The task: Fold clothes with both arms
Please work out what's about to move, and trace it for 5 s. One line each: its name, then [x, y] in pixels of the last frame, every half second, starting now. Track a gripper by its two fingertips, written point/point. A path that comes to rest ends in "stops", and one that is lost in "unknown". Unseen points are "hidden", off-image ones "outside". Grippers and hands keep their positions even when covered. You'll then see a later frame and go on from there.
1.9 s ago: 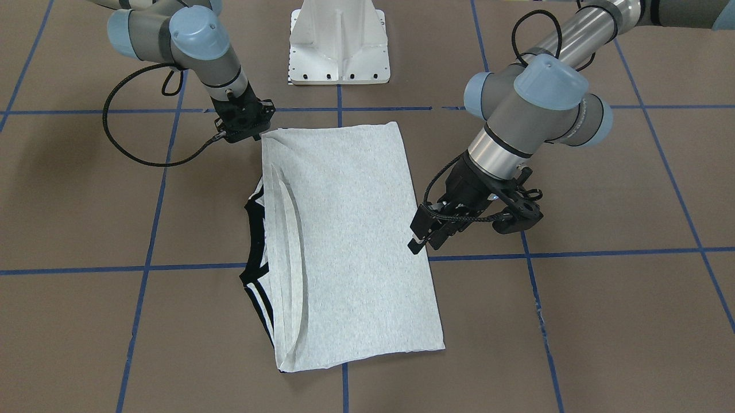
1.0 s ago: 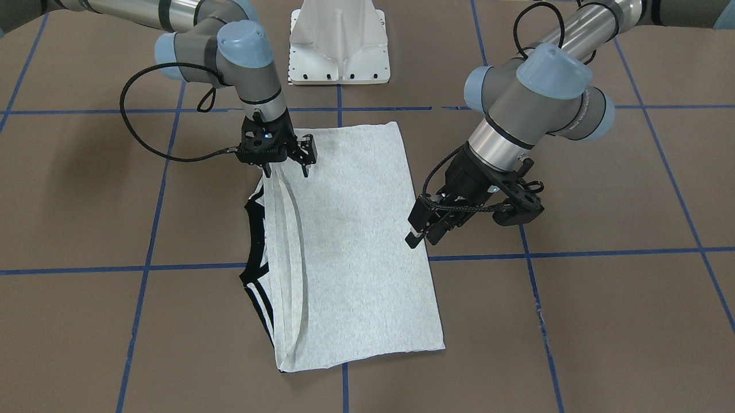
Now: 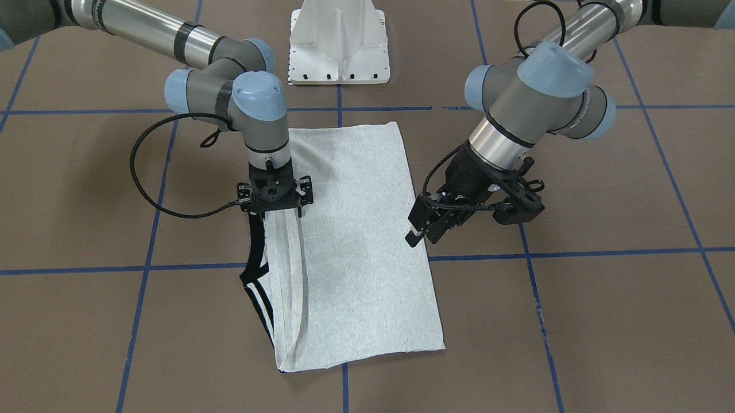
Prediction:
robot's left gripper: [429, 242]/[409, 245] [429, 241]/[409, 243] [429, 236]/[409, 238] [428, 234]/[408, 236] [429, 233]/[409, 236] [431, 232]/[411, 235] [431, 231]/[411, 233] [433, 226]/[412, 229] stops
robot's right gripper: [298, 216]/[262, 220] [286, 224]/[249, 229] [261, 221]/[222, 227] [283, 194]/[245, 193] [296, 159]/[265, 150] [289, 149]/[263, 136] [288, 151]/[264, 136] [292, 152]/[268, 138] [295, 154]/[278, 144] [296, 151]/[281, 142] [293, 144]/[288, 141]

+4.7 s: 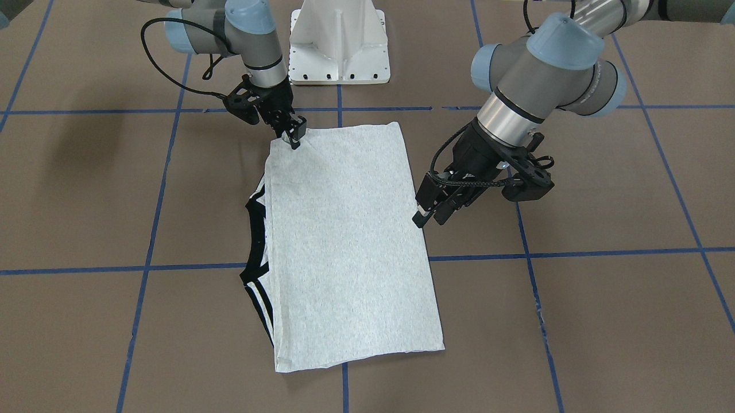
grey shirt with black trim: [343, 249] [343, 246] [342, 242] [341, 239] [341, 238] [341, 238] [339, 232] [336, 222] [332, 211] [332, 219] [335, 244]
robot's left gripper: [436, 223]/[416, 225] [436, 223]/[416, 226] [439, 187]/[421, 190] [413, 143]/[397, 147] [405, 122]/[389, 129] [405, 120]/[389, 127] [401, 120]/[389, 126] [391, 115]/[390, 115] [384, 90]/[383, 90] [395, 127]/[394, 127] [410, 191]/[409, 192]
robot's right gripper: [296, 148]/[283, 141] [291, 142]/[290, 141] [292, 134]/[290, 133] [294, 127]/[293, 126] [295, 126]/[293, 125] [295, 125]/[294, 124] [295, 125]/[294, 124] [294, 124]/[292, 123] [276, 101]/[275, 100] [274, 132]/[273, 131] [279, 202]/[278, 201]

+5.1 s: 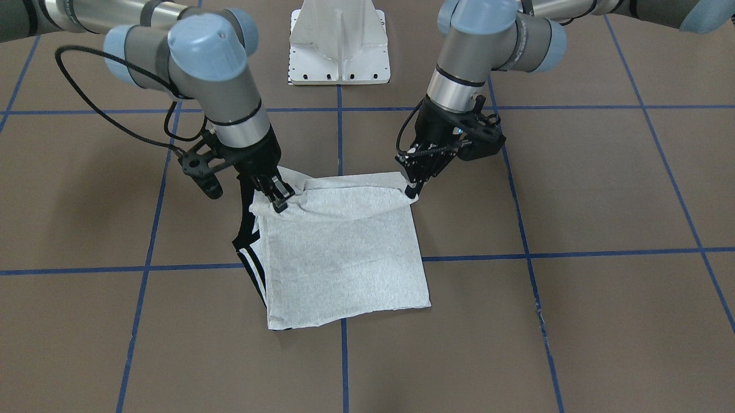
grey shirt with black trim: [335, 249] [344, 257] [351, 264] [351, 264] [351, 264] [352, 265] [349, 269] [332, 289] [325, 297] stops
robot's left gripper: [410, 202]/[409, 202] [414, 246]/[413, 246] [447, 295]/[444, 296] [478, 312]/[457, 316] [488, 300]/[467, 301] [508, 291]/[487, 291] [508, 289]/[487, 289] [510, 289]/[489, 289] [515, 285]/[494, 285] [541, 266]/[519, 261] [623, 253]/[599, 245]
robot's right gripper: [283, 214]/[281, 212] [286, 266]/[284, 264] [276, 321]/[256, 311] [233, 357]/[188, 341] [287, 300]/[247, 288] [311, 266]/[301, 263] [307, 306]/[307, 306] [268, 358]/[268, 358] [233, 356]/[233, 356] [142, 294]/[142, 294] [22, 247]/[21, 247]

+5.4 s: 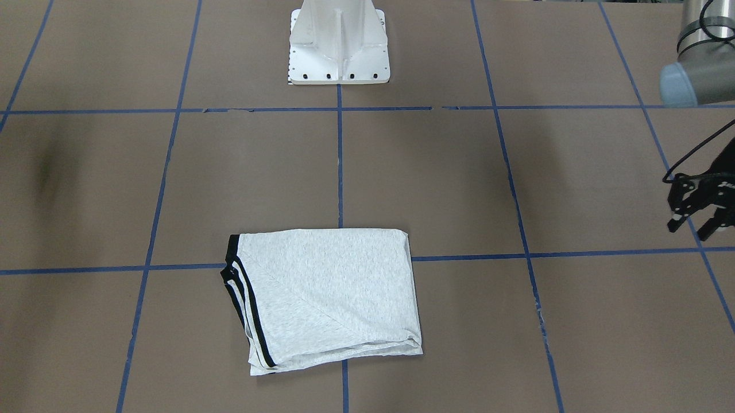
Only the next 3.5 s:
robot's left gripper: [703, 240]/[675, 232] outside outside outside/[732, 176] outside/[733, 173] outside/[732, 170] stops

